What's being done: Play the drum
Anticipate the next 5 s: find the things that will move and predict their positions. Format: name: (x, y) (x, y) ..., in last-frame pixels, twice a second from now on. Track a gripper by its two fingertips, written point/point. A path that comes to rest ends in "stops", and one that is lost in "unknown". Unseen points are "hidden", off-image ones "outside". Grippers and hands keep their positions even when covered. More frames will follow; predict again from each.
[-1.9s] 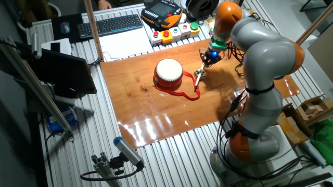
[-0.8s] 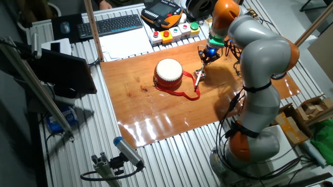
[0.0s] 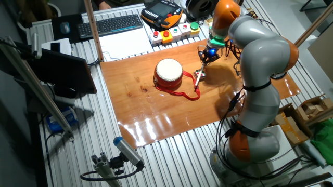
gripper: (203, 64)/(203, 64) (203, 64)/(203, 64) (203, 64)/(203, 64) (203, 64)/(203, 64) (202, 64)/(202, 64) (202, 63)/(202, 63) (199, 62)/(204, 63) (197, 60)/(207, 63) (197, 61)/(207, 64) (198, 63)/(207, 65) (198, 64)/(206, 66)

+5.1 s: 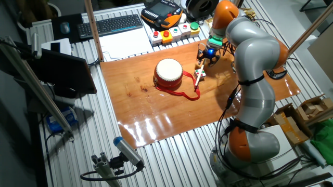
wooden drumstick: (200, 73) (200, 73) (201, 74) (199, 71) (196, 68) (193, 67) (190, 67) (189, 67) stops
gripper: (198, 64)/(206, 66) (200, 65)/(204, 66) (201, 65)/(203, 65) (201, 61)/(203, 62) (199, 59)/(201, 60) (196, 60)/(198, 61) stops

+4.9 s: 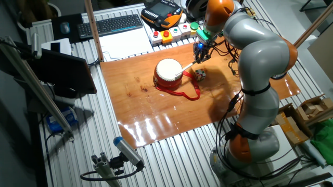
wooden drumstick: (187, 67) (187, 68) (186, 66) (185, 65) (183, 62) stops

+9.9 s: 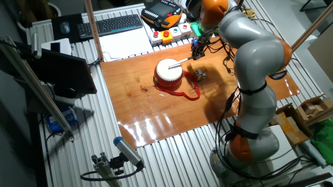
wooden drumstick: (181, 62) (182, 62) (182, 63) (182, 62) (182, 63) (184, 64) (187, 65) (189, 66) (191, 68) (191, 73) (191, 77)

